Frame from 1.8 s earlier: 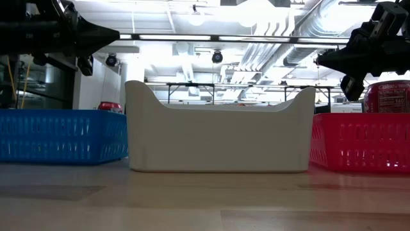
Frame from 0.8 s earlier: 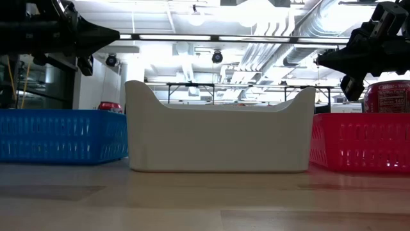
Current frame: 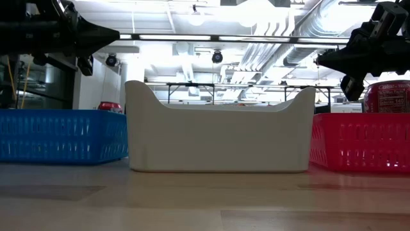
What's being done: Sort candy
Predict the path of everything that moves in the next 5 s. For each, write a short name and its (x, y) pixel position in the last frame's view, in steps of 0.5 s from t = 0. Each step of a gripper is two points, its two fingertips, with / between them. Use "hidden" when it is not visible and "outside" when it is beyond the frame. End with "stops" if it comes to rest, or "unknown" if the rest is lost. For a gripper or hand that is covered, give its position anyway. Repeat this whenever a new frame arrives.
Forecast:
robot's right gripper: (319, 63)/(319, 63) (319, 63)/(319, 63) (319, 63)/(319, 63) (319, 63)/(319, 63) (313, 49)/(313, 49) (295, 35)/(295, 35) (269, 87)/(279, 90) (286, 133)/(302, 133) (289, 143)/(304, 141) (295, 143)/(301, 140) (294, 143)/(296, 138)

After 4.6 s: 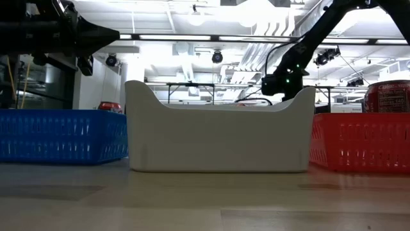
brown wrapped candy: hidden hidden hidden (246, 85) (250, 46) (316, 4) (346, 10) (376, 16) (406, 21) (393, 43) (358, 72)
robot's right gripper: (295, 142)/(300, 137) (296, 147)/(297, 142) (287, 142)/(287, 142) (252, 99)/(253, 99) (257, 48)/(257, 48) (333, 5)/(333, 5) outside outside outside outside (369, 83)/(369, 83)

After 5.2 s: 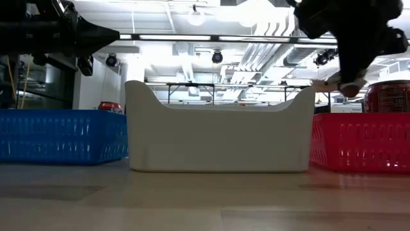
brown wrapped candy: (338, 85) (364, 157) stops
robot's right gripper: (349, 85)/(349, 85) (357, 78)/(370, 89) outside outside outside outside outside outside outside (225, 28)/(225, 28) (231, 82)/(231, 83)

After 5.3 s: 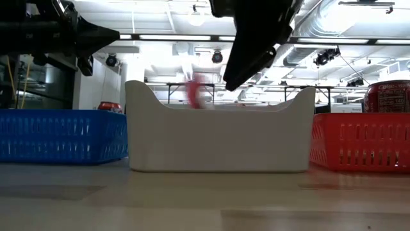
brown candy bar: hidden hidden hidden hidden hidden hidden hidden (189, 38) (270, 26) (338, 90) (354, 135)
robot's left gripper: (120, 36)/(120, 36) (120, 35)/(120, 35) (126, 17)/(126, 17) (153, 73)/(158, 70) (152, 124)/(156, 124) (141, 142)/(146, 145) (154, 124)/(154, 124) (193, 21)/(193, 21) outside (334, 75)/(334, 74) (299, 78)/(313, 68)
robot's right gripper: (228, 83)/(230, 90) (257, 32)/(256, 41) (268, 17)/(269, 32) (259, 30)/(264, 43) (258, 31)/(265, 45) (258, 30)/(265, 44) (260, 27)/(265, 41) (274, 4)/(275, 20) outside outside/(268, 4) outside/(269, 2)

